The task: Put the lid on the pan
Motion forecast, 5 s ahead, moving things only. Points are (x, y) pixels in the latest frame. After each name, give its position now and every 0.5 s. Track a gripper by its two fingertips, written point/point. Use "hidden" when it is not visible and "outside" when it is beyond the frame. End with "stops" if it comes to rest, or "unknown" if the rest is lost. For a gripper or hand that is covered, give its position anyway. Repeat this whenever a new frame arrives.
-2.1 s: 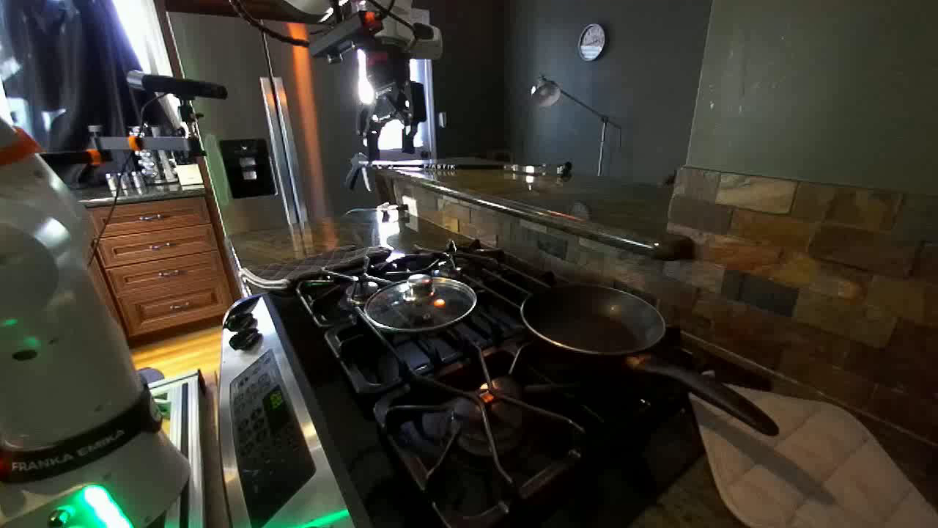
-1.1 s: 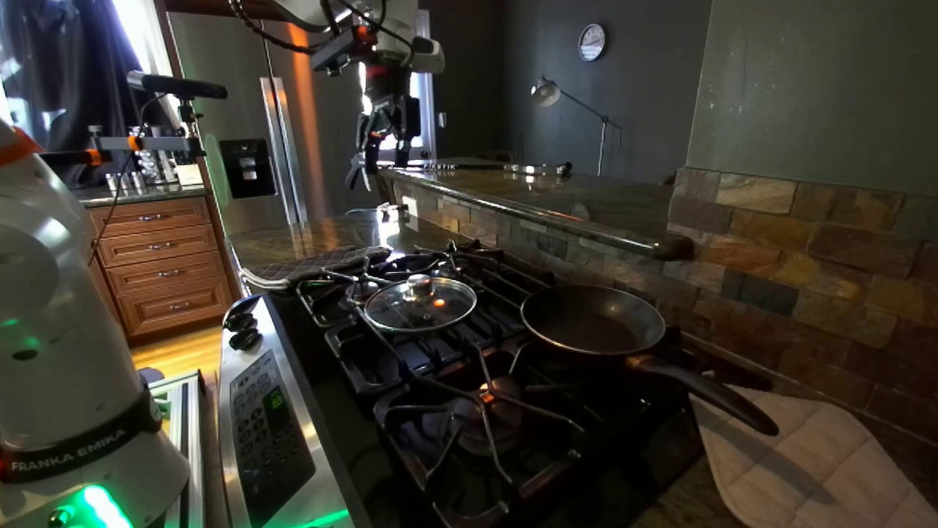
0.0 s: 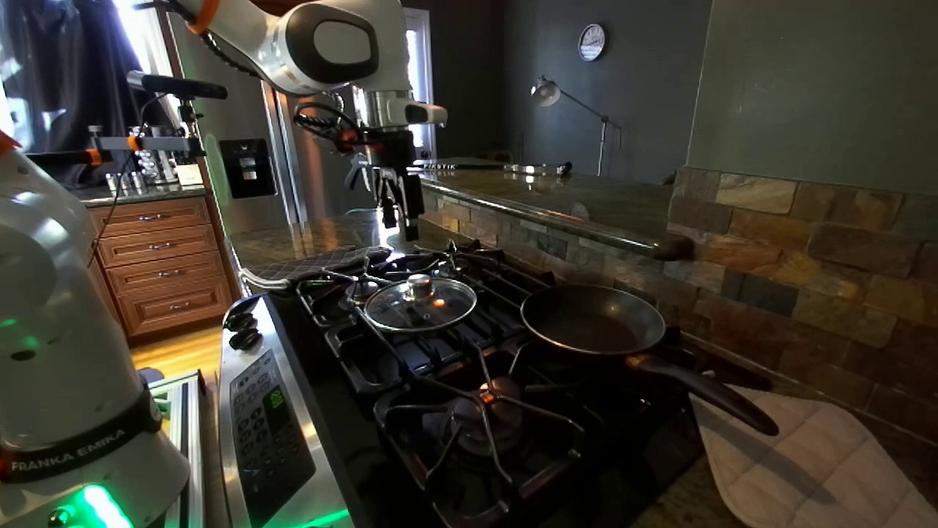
gripper: (413, 239)/(393, 229) (413, 264)/(395, 249) (418, 277)/(400, 261) (422, 287)/(404, 270) (421, 292)/(403, 275) (423, 291)/(405, 275) (423, 293)/(406, 278) (424, 293)/(407, 277) (425, 292)/(409, 277) (423, 293)/(413, 284) (427, 287)/(417, 279)

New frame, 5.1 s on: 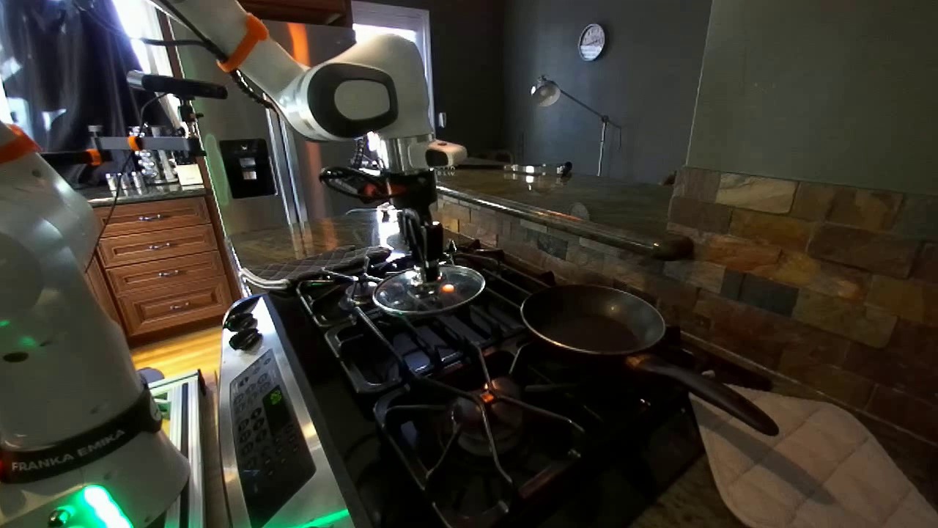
glass lid with metal knob: (429, 289) (439, 270) (438, 270) (460, 267) (501, 270) (544, 273) (560, 281) (574, 289) (588, 298) (589, 306) (589, 313)
gripper: (432, 279)/(421, 271) (443, 256)/(433, 250) (443, 258)/(432, 251) (462, 254)/(452, 246) (497, 255)/(489, 246) (543, 257)/(536, 247) (577, 267)/(570, 255) (585, 278)/(579, 264) (587, 286)/(582, 272) (587, 295)/(582, 280) (589, 301)/(584, 285)

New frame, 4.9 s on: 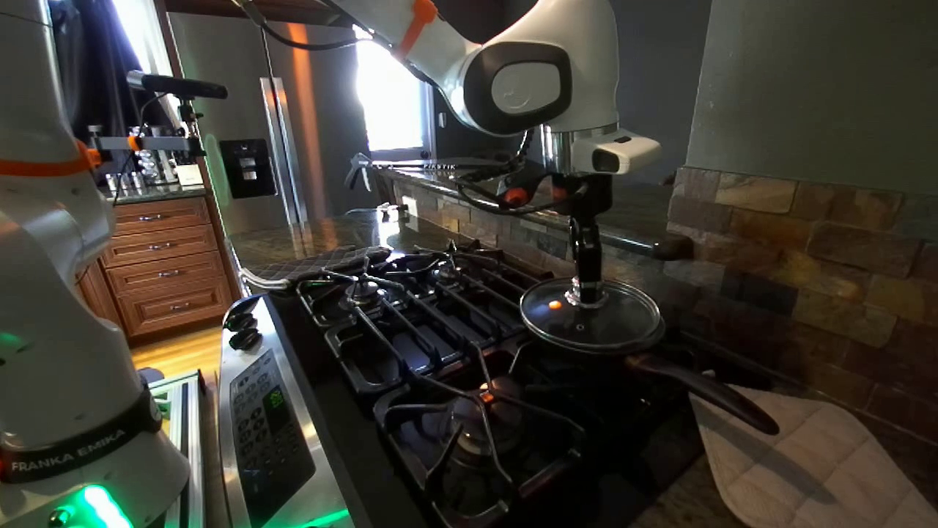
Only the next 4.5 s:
gripper: (589, 301)/(584, 285) (588, 302)/(584, 286) (593, 300)/(589, 284) (593, 301)/(589, 285) (592, 302)/(589, 287) (591, 306)/(587, 289) (593, 296)/(586, 268) (599, 278)/(588, 253) (597, 259)/(577, 243) (595, 224)/(569, 214)

